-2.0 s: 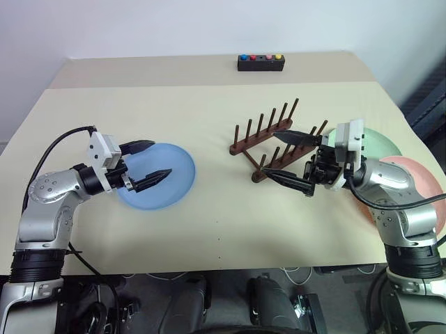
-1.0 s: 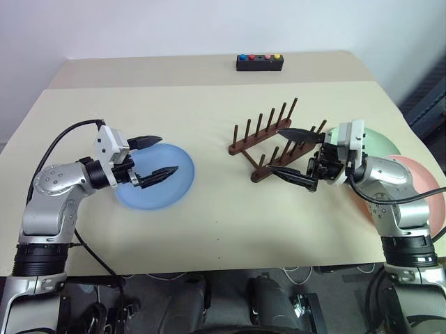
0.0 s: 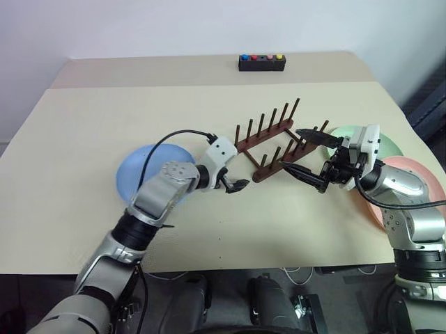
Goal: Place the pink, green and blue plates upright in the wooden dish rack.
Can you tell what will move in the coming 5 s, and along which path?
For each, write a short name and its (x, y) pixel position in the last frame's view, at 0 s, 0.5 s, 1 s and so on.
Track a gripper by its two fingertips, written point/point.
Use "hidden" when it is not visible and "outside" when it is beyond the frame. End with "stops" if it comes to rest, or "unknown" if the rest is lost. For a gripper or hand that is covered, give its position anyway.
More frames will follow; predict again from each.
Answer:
brown wooden dish rack: (279, 143) (279, 143) (279, 143) (277, 143) (274, 143) (276, 146) (275, 159) (269, 154) (269, 154) (268, 143) (267, 131)
left gripper: (233, 153)/(249, 181) (246, 159)/(259, 179) (255, 168)/(263, 179) (256, 173)/(262, 179) (241, 170)/(245, 179) (238, 164)/(241, 179) (236, 155)/(239, 182) (228, 135)/(228, 137) (240, 189)/(241, 191) (242, 170)/(242, 173) (236, 152)/(236, 154)
right gripper: (295, 131)/(278, 162) (306, 137)/(289, 169) (318, 146)/(301, 178) (330, 150)/(313, 183) (341, 141)/(322, 174) (345, 137)/(326, 170) (341, 138)/(323, 170) (325, 150)/(320, 160) (294, 189)/(293, 191) (293, 164)/(292, 166) (291, 151)/(290, 153)

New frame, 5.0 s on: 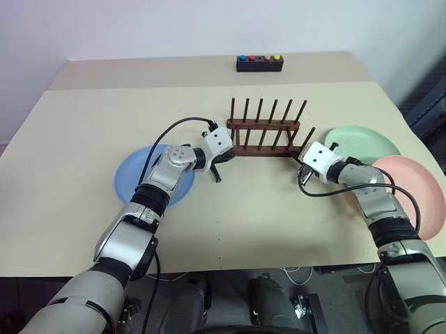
pink plate: (403, 198) (403, 198) (403, 198) (403, 198) (403, 198) (403, 198) (394, 153) (370, 86) (332, 66) (318, 90) (312, 95)
left gripper: (236, 152)/(236, 154) (229, 154)/(230, 157) (206, 133)/(218, 157) (173, 147)/(186, 179) (176, 154)/(188, 188) (179, 158)/(189, 194) (181, 155)/(192, 191) (181, 148)/(193, 183) (179, 146)/(193, 181) (178, 150)/(192, 186) (181, 151)/(194, 186)
right gripper: (291, 151)/(290, 153) (287, 148)/(286, 150) (313, 134)/(296, 164) (346, 146)/(330, 172) (364, 177)/(344, 200) (380, 201)/(357, 220) (378, 172)/(374, 176) (377, 91)/(373, 94) (358, 51)/(352, 51) (339, 74)/(334, 74) (343, 109)/(335, 120)

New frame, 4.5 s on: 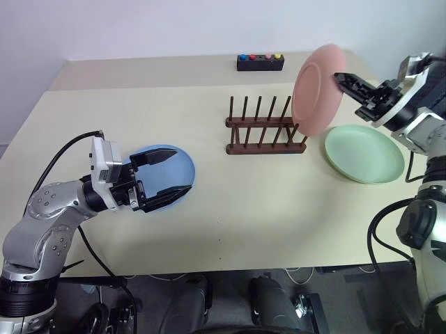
pink plate: (318, 90) (312, 95) (305, 100) (304, 102) (303, 102) (305, 102) (305, 101) stops
green plate: (364, 154) (362, 153) (359, 152) (363, 146) (369, 56) (338, 15) (304, 54) (277, 85) (275, 94) (275, 101) (275, 101)
left gripper: (178, 150)/(192, 186) (181, 151)/(194, 186) (184, 151)/(196, 187) (183, 154)/(197, 190) (182, 152)/(196, 186) (181, 150)/(195, 184) (180, 150)/(195, 184) (180, 150)/(195, 184) (180, 151)/(195, 185) (180, 152)/(195, 185) (165, 151)/(183, 180)
right gripper: (339, 74)/(334, 74) (343, 109)/(335, 120) (346, 145)/(336, 166) (349, 165)/(344, 171) (363, 66)/(358, 68) (349, 14)/(344, 15) (314, 50)/(309, 51) (287, 79)/(282, 80) (289, 83)/(277, 85) (290, 82)/(275, 86) (293, 66)/(280, 82)

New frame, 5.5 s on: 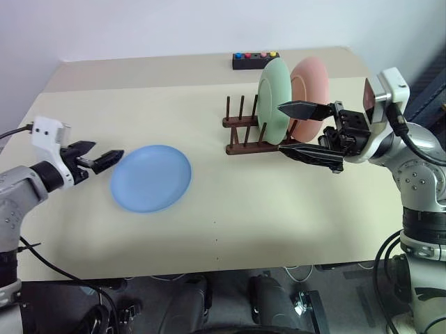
blue plate: (151, 178) (152, 178) (158, 174) (162, 155) (149, 87) (184, 72) (192, 65) (212, 39) (237, 30) (248, 70) (247, 89)
left gripper: (96, 143)/(124, 151) (116, 169)/(120, 165) (125, 173)/(128, 169) (130, 163)/(133, 160) (118, 116)/(122, 113) (145, 103)/(148, 99) (146, 100)/(152, 96) (129, 113)/(153, 109) (133, 124)/(159, 140) (151, 127)/(175, 156) (158, 127)/(182, 159)
right gripper: (277, 107)/(277, 148) (273, 106)/(272, 145) (273, 106)/(270, 144) (267, 111)/(263, 149) (225, 139)/(225, 173) (202, 146)/(192, 117) (203, 129)/(198, 123) (215, 95)/(210, 90) (246, 14)/(241, 13) (262, 49)/(257, 49) (256, 70)/(251, 70)

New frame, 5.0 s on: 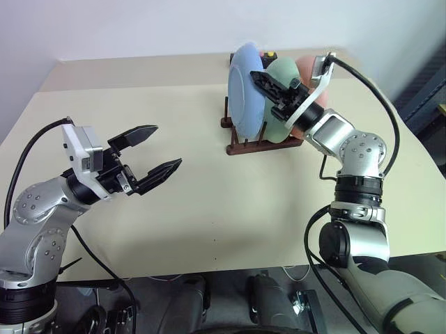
blue plate: (247, 90) (245, 96) (244, 102) (244, 103) stops
left gripper: (158, 127)/(182, 159) (161, 126)/(184, 159) (163, 126)/(186, 159) (170, 126)/(191, 160) (178, 128)/(198, 164) (183, 131)/(201, 168) (183, 130)/(201, 168) (183, 129)/(201, 167) (182, 129)/(201, 166) (180, 129)/(200, 166) (178, 130)/(197, 164)
right gripper: (256, 72)/(250, 72) (260, 61)/(248, 65) (265, 50)/(246, 58) (286, 77)/(269, 95) (296, 106)/(277, 125) (302, 120)/(279, 140) (302, 130)/(285, 148) (306, 145)/(305, 148) (300, 132)/(299, 135) (297, 116)/(295, 120) (300, 98)/(299, 103)

